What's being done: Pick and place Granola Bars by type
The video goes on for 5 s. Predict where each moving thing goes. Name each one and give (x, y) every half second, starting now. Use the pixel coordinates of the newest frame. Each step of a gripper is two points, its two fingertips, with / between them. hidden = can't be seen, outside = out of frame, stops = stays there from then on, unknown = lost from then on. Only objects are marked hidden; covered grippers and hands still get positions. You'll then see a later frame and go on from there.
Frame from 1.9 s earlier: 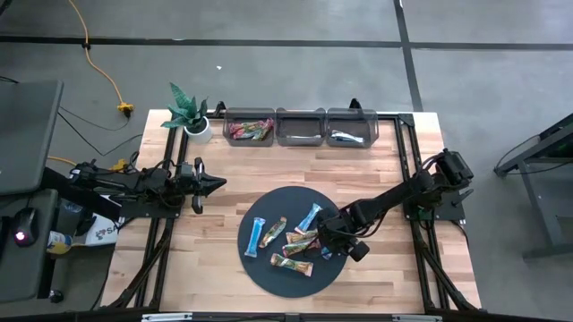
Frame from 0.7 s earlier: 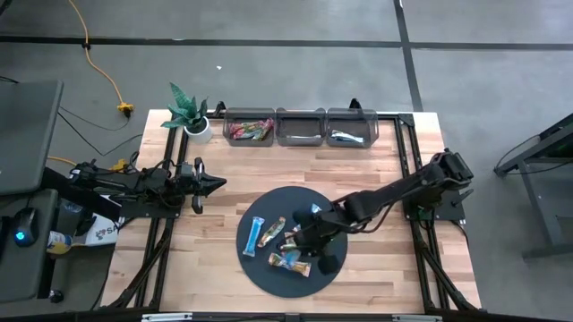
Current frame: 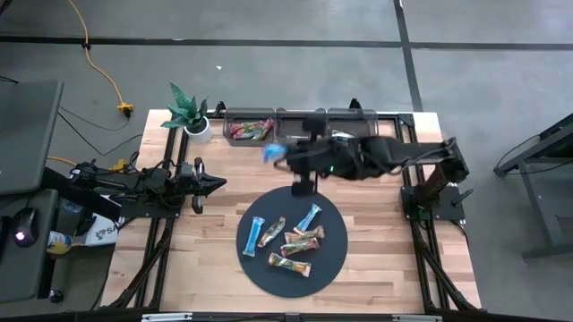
dark blue granola bar: (276, 154) (308, 100) (356, 86) (360, 108) (355, 120) (347, 124) (346, 123) (346, 123) (346, 123) hidden hidden
right gripper: (278, 154)/(278, 159) (309, 102)/(307, 107) (355, 87)/(352, 92) (356, 106)/(355, 111) (351, 117)/(351, 122) (345, 120)/(345, 128) (344, 116)/(344, 130) (340, 114)/(339, 127) (331, 115)/(330, 126) (315, 120)/(316, 130) (305, 130)/(306, 141)

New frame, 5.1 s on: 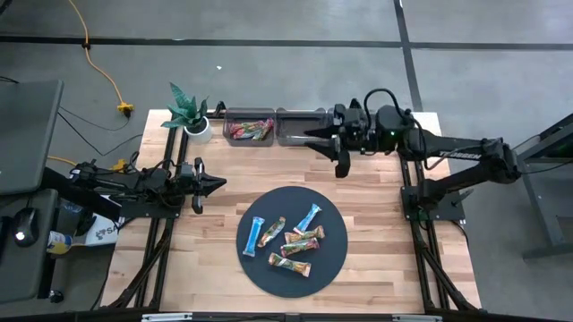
right gripper: (304, 132)/(304, 144) (289, 147)/(289, 159) (278, 165)/(278, 178) (290, 197)/(292, 210) (299, 210)/(305, 223) (302, 215)/(310, 226) (302, 215)/(310, 226) (299, 215)/(306, 227) stops

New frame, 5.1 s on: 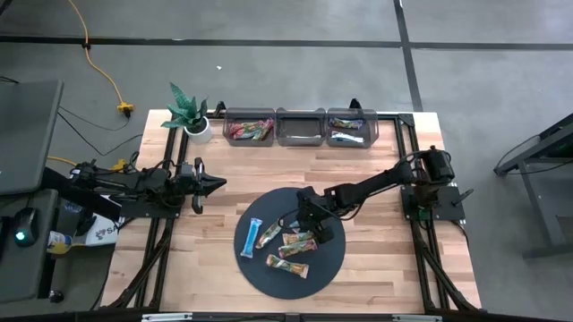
light blue granola bar: (305, 218) (305, 217) (305, 217) (303, 204) (292, 195) (287, 181) (284, 166) (286, 119) (290, 93) (292, 99) (305, 107)
right gripper: (298, 217)/(303, 224) (299, 216)/(303, 223) (300, 215)/(303, 222) (301, 202)/(302, 208) (287, 193)/(288, 197) (281, 179)/(282, 184) (278, 165)/(278, 168) (279, 115)/(280, 119) (281, 88)/(283, 92) (283, 96)/(284, 100) (299, 103)/(299, 108)

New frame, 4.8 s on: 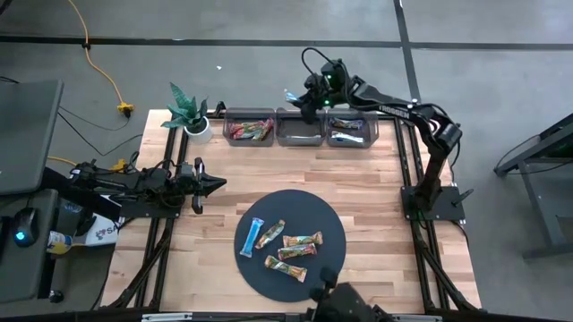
light blue granola bar: (301, 104) (312, 111) (312, 128) (308, 130) stops
right gripper: (293, 100)/(293, 105) (309, 108)/(309, 114) (308, 124)/(308, 131) (306, 122)/(306, 133) (303, 122)/(303, 136) (292, 129)/(292, 143) (285, 149)/(284, 162) (283, 187)/(284, 201) (283, 222)/(284, 236) (290, 241)/(291, 256) (289, 244)/(290, 258)

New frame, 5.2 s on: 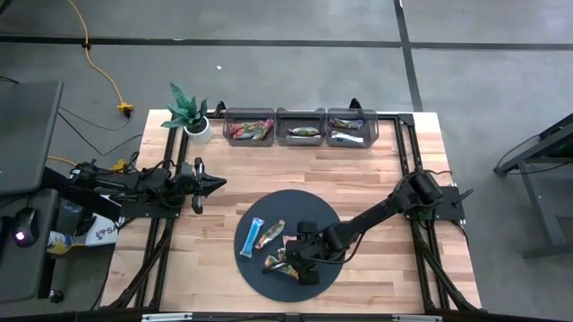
pink and green granola bar: (297, 250) (297, 250) (297, 251) (298, 252) (293, 254) (265, 225) (237, 196) (224, 141) (236, 99) (239, 110) (245, 119)
right gripper: (289, 245)/(290, 259) (289, 245)/(290, 259) (288, 246)/(289, 258) (288, 250)/(289, 257) (284, 252)/(285, 258) (260, 224)/(261, 230) (236, 195)/(236, 201) (226, 142)/(225, 147) (237, 99)/(236, 104) (239, 107)/(238, 113) (246, 116)/(244, 121)

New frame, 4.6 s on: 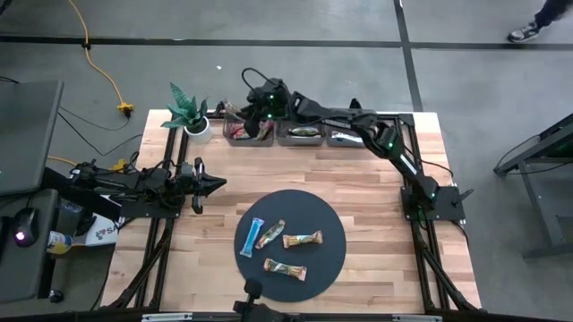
pink and green granola bar: (238, 114) (246, 120) (252, 125) stops
right gripper: (239, 111)/(237, 116) (247, 117)/(245, 122) (254, 121)/(251, 128) (253, 119)/(249, 130) (248, 117)/(244, 129) (247, 114)/(244, 126) (246, 110)/(244, 123) (253, 139)/(251, 152) (260, 167)/(259, 181) (272, 196)/(274, 209) (281, 213)/(285, 225)

